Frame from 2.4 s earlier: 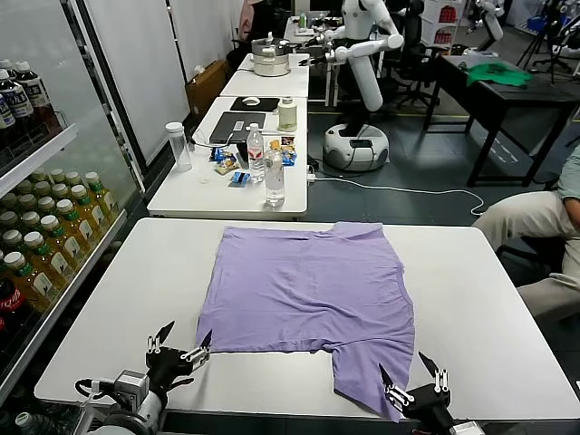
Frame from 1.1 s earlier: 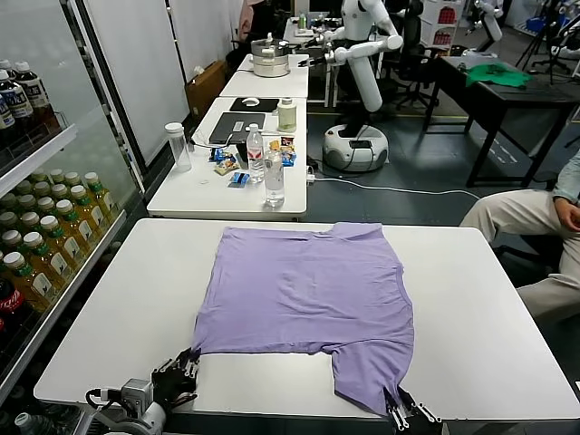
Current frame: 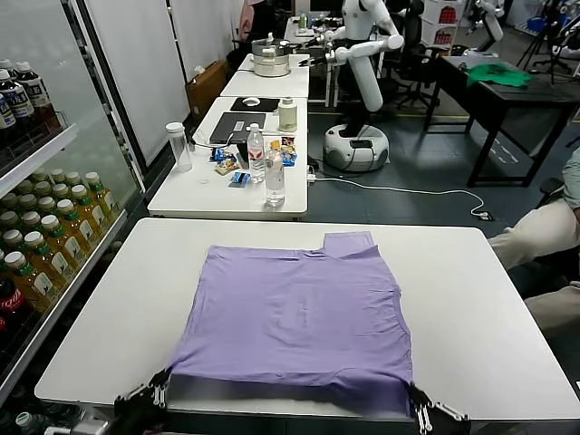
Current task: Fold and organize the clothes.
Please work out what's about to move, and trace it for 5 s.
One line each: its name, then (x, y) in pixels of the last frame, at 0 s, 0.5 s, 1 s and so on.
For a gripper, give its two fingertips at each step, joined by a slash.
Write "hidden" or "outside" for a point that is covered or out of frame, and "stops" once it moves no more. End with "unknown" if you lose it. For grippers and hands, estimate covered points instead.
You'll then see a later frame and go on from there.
purple T-shirt: (300, 317) (299, 304) (298, 300) (298, 300) (299, 300) (297, 300) (293, 304) (300, 323) (298, 333) stops
robot's left gripper: (167, 366)/(169, 366) (179, 324)/(181, 324) (188, 306)/(190, 306) (171, 297)/(189, 299) (167, 328)/(201, 331) (176, 338)/(193, 340) (181, 340)/(183, 340) (176, 364)/(179, 365) (158, 354)/(173, 357) (146, 296)/(181, 302) (166, 266)/(197, 271)
robot's right gripper: (409, 367)/(406, 367) (406, 332)/(404, 332) (401, 323)/(396, 324) (411, 312)/(384, 314) (424, 347)/(390, 350) (405, 354)/(392, 354) (408, 353)/(405, 353) (421, 383)/(418, 384) (436, 357)/(413, 360) (413, 278)/(378, 279) (392, 253)/(362, 252)

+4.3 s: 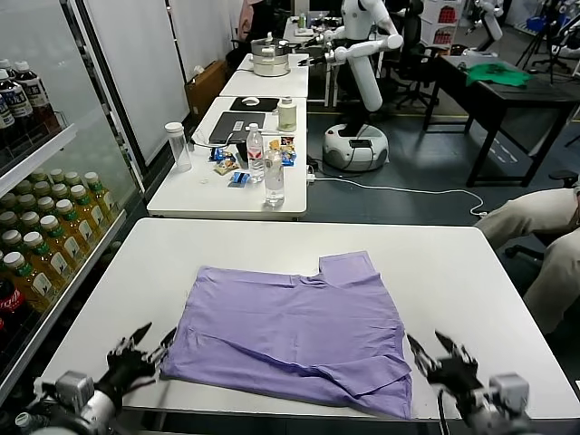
purple T-shirt: (295, 335) (295, 335) (295, 335) (295, 335) (294, 335) (288, 331) (285, 332) (283, 339) (282, 345) stops
robot's left gripper: (147, 323)/(175, 328) (156, 275)/(189, 281) (176, 260)/(205, 266) (178, 263)/(205, 269) (185, 268)/(204, 272) (195, 268)/(197, 268) (186, 270)/(187, 271) (180, 286)/(182, 286) (178, 301)/(179, 301) (165, 303)/(177, 307) (155, 313)/(188, 318)
robot's right gripper: (431, 312)/(397, 315) (397, 255)/(365, 256) (388, 255)/(359, 254) (383, 255)/(354, 253) (372, 257)/(355, 256) (362, 247)/(359, 247) (374, 256)/(372, 256) (383, 284)/(381, 284) (388, 298)/(385, 298) (403, 319)/(388, 321) (413, 329)/(378, 333)

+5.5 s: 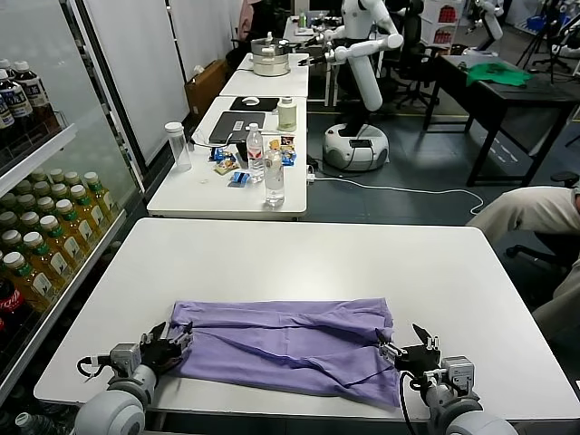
purple T-shirt: (283, 347) (280, 347) (240, 340) (225, 336) (247, 338) (252, 339) (255, 340) (255, 340) (253, 341) (253, 336) (253, 331)
robot's left gripper: (163, 328)/(191, 327) (179, 330)/(186, 330) (112, 299)/(115, 299) (168, 293)/(171, 293) (249, 300)/(251, 300) (282, 298)/(294, 299) (195, 308)/(229, 308) (183, 324)/(211, 324) (204, 330)/(210, 330) (140, 297)/(143, 297) (139, 277)/(142, 277)
robot's right gripper: (414, 330)/(378, 334) (412, 328)/(375, 333) (412, 325)/(375, 329) (416, 325)/(379, 328) (422, 325)/(384, 328) (420, 324)/(382, 327) (410, 322)/(373, 325) (409, 320)/(372, 324) (411, 320)/(374, 323) (411, 315)/(374, 318) (412, 316)/(375, 318)

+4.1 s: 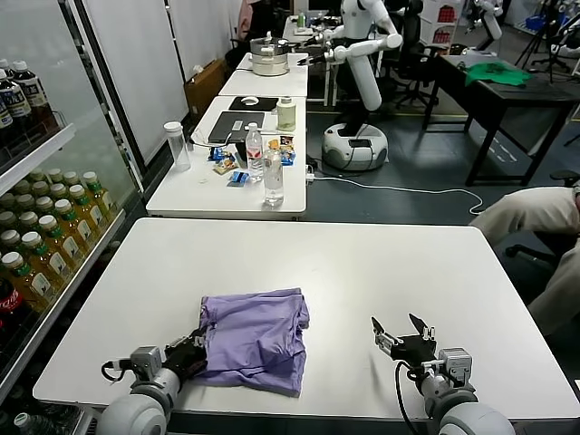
purple T-shirt: (253, 341) (253, 335) (253, 330) (254, 324) (259, 332) (263, 339) (273, 336) (298, 332) (312, 330) stops
robot's left gripper: (203, 329)/(206, 329) (116, 289)/(119, 289) (171, 283)/(173, 283) (272, 297)/(282, 298) (200, 268)/(234, 274) (165, 271)/(207, 278) (163, 272)/(205, 280) (165, 275)/(206, 283) (170, 269)/(211, 277) (160, 265)/(203, 274) (160, 262)/(201, 272)
robot's right gripper: (411, 319)/(374, 323) (410, 314)/(374, 317) (412, 316)/(376, 319) (417, 314)/(380, 317) (384, 314)/(348, 317) (339, 338)/(310, 339) (321, 338)/(312, 338) (359, 312)/(356, 312) (412, 304)/(389, 306) (437, 277)/(399, 283) (448, 262)/(409, 268)

